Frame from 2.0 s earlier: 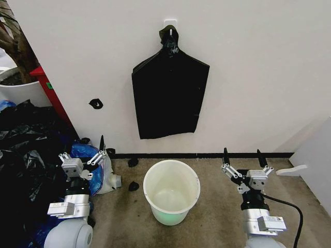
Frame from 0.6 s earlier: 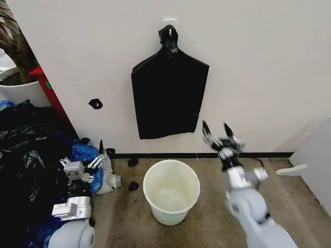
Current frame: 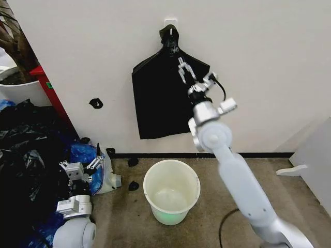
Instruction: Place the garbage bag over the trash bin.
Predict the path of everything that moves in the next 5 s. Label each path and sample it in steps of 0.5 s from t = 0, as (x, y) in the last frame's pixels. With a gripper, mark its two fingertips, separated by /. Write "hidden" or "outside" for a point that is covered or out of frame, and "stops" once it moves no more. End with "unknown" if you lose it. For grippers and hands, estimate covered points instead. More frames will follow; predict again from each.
black garbage bag: (170, 90) (168, 90) (163, 90) (161, 90) (165, 91) (166, 94) (167, 96) (163, 96) (170, 92) stops
small black plastic scrap: hidden hidden hidden hidden hidden hidden (169, 171) (175, 161) hidden hidden hidden
robot's left gripper: (70, 148)/(97, 145) (68, 147)/(94, 143) (65, 147)/(92, 143) (65, 148)/(91, 144) (63, 149)/(90, 145) (68, 148)/(95, 144) (66, 150)/(93, 146) (67, 149)/(94, 146) (68, 149)/(95, 146) (68, 149)/(95, 146) (66, 149)/(92, 145)
robot's right gripper: (188, 68)/(180, 53) (183, 60)/(174, 44) (172, 53)/(164, 43) (171, 54)/(170, 53) (171, 72)/(171, 71) (173, 131)/(173, 131) (165, 162)/(165, 162) (173, 156)/(172, 157) (202, 117)/(191, 118) (197, 108)/(179, 110) (185, 105)/(173, 107)

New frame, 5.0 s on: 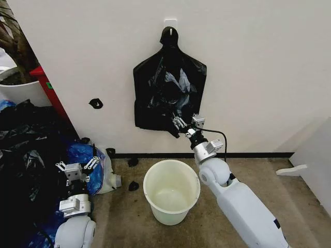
black garbage bag: (169, 93) (169, 93) (169, 93) (169, 95) (169, 98) (168, 109) (167, 120) (168, 132) (174, 148) (175, 154) (174, 162)
robot's left gripper: (66, 149)/(92, 145) (70, 138)/(97, 136) (114, 102)/(136, 115) (144, 84)/(163, 102) (150, 87)/(160, 97) (147, 92)/(147, 92) (129, 104)/(129, 104) (132, 115)/(132, 115) (139, 119)/(139, 119) (144, 132)/(144, 132) (163, 153)/(163, 153)
robot's right gripper: (185, 105)/(173, 107) (185, 108)/(183, 108) (179, 101)/(179, 101) (177, 102)/(177, 102) (181, 101)/(180, 101) (181, 102)/(181, 102) (181, 130)/(181, 130) (203, 127)/(203, 127) (207, 122)/(207, 122) (198, 132)/(197, 132) (200, 143)/(200, 143)

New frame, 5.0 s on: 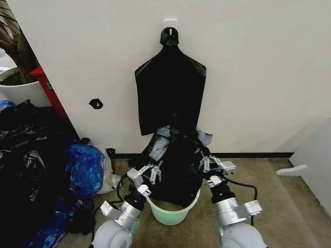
black garbage bag: (174, 162) (178, 161) (176, 164) (178, 161) (179, 158) (176, 166) (172, 171) (170, 176) (167, 181) (167, 188) (168, 195)
robot's left gripper: (163, 153)/(163, 153) (171, 161)/(171, 161) (175, 170)/(175, 170) (172, 164)/(172, 164) (173, 152)/(173, 152) (172, 168)/(172, 168) (160, 167)/(160, 167) (152, 172)/(152, 172) (150, 184)/(150, 184) (141, 191)/(142, 191) (141, 194)/(142, 194)
robot's right gripper: (200, 143)/(200, 143) (214, 141)/(214, 141) (205, 152)/(205, 152) (203, 158)/(203, 158) (208, 141)/(208, 141) (202, 152)/(202, 152) (195, 167)/(195, 167) (197, 180)/(196, 180) (196, 197)/(196, 197) (205, 213)/(205, 213) (200, 219)/(200, 219)

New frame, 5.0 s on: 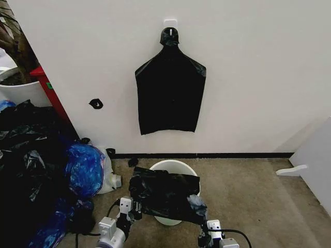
black garbage bag: (168, 195) (169, 194) (169, 196) (167, 198) (166, 199) (166, 199) (167, 199) (167, 199) (166, 196) (162, 185) (171, 182)
white plastic trash bin: (171, 192) (174, 192) (173, 192) (173, 192) (173, 192) (173, 192) (173, 192) (173, 192) (172, 191) (174, 185) (187, 187)
robot's left gripper: (141, 194)/(142, 194) (149, 195)/(149, 195) (148, 196)/(148, 196) (132, 199)/(142, 201) (126, 201)/(147, 210) (119, 203)/(142, 212) (125, 163)/(149, 167) (124, 186)/(147, 191) (123, 191)/(146, 196) (124, 190)/(147, 194) (124, 190)/(147, 193)
robot's right gripper: (200, 219)/(200, 219) (202, 216)/(202, 216) (204, 216)/(204, 216) (210, 230)/(197, 232) (220, 228)/(196, 233) (213, 190)/(188, 196) (216, 146)/(196, 150) (193, 159)/(178, 165) (188, 166)/(181, 169) (196, 167)/(195, 167) (215, 185)/(214, 184)

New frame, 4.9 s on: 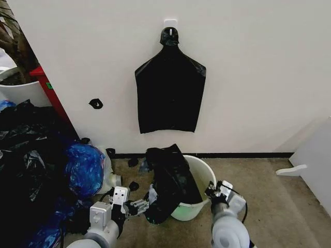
black garbage bag: (170, 182) (173, 180) (172, 180) (171, 180) (172, 179) (176, 177) (182, 174) stops
robot's left gripper: (124, 189)/(147, 193) (124, 190)/(147, 193) (124, 176)/(147, 178) (112, 168)/(132, 168) (114, 168)/(134, 168) (123, 172)/(142, 171) (141, 172)/(159, 171) (149, 162)/(166, 163) (157, 163)/(173, 169) (165, 168)/(181, 174) (165, 169)/(174, 172)
robot's right gripper: (211, 182)/(210, 181) (222, 186)/(216, 184) (204, 160)/(185, 160) (172, 158)/(151, 163) (177, 162)/(165, 164) (183, 167)/(183, 167) (200, 162)/(200, 162) (204, 166)/(204, 166) stops

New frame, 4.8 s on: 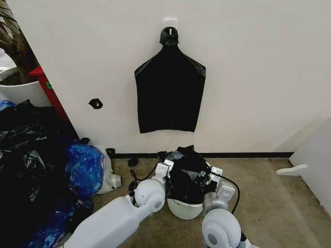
black garbage bag: (186, 175) (182, 176) (179, 176) (177, 175) (175, 176) (171, 177) (165, 171) (165, 166) (165, 161) (164, 156) (163, 153)
white plastic trash bin: (186, 187) (186, 185) (184, 184) (183, 181) (182, 181) (177, 179) (170, 173) (168, 168) (166, 164) (163, 159) (163, 158)
robot's left gripper: (164, 167)/(177, 172) (166, 171)/(170, 173) (163, 164)/(163, 164) (163, 155)/(163, 155) (167, 157)/(167, 157) (167, 159)/(167, 159) (151, 153)/(152, 153) (149, 147)/(150, 148) (148, 137)/(148, 137) (142, 133)/(142, 133) (142, 133)/(143, 134)
robot's right gripper: (203, 166)/(203, 166) (201, 167)/(201, 166) (203, 172)/(193, 172) (202, 159)/(181, 170) (197, 154)/(181, 165) (183, 153)/(178, 157) (197, 152)/(197, 152) (200, 159)/(200, 159) (196, 169)/(193, 169) (197, 165)/(186, 175) (200, 159)/(185, 167)

